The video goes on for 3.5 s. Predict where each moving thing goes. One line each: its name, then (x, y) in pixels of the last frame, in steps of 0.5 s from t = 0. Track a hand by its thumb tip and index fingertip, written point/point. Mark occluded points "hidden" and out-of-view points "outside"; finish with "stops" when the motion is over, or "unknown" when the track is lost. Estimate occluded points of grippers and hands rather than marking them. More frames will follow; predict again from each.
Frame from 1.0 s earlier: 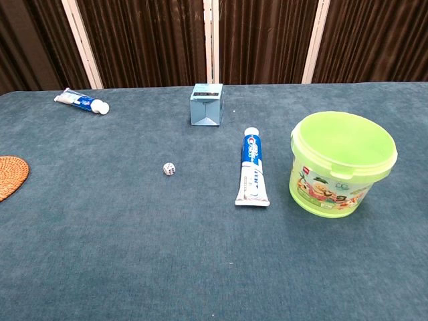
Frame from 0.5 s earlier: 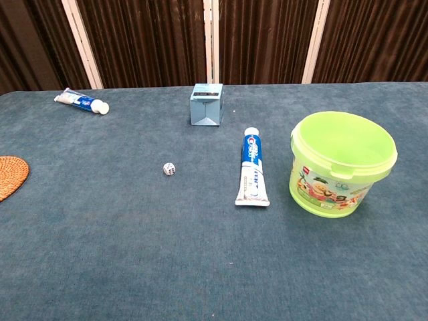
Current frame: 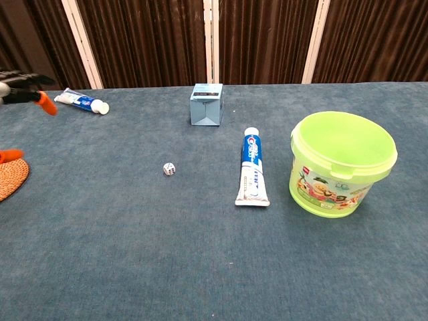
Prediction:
small white die: (169, 169) (169, 169) (169, 169) (169, 169) (166, 167) (162, 146) (171, 132) (181, 150)
robot hand: (22, 153)/(54, 113) (118, 160)/(139, 138) (154, 172)/(173, 154) (160, 174)/(176, 161) (160, 171)/(172, 162) (157, 147)/(168, 137) (148, 113)/(172, 87) (136, 107)/(172, 62)

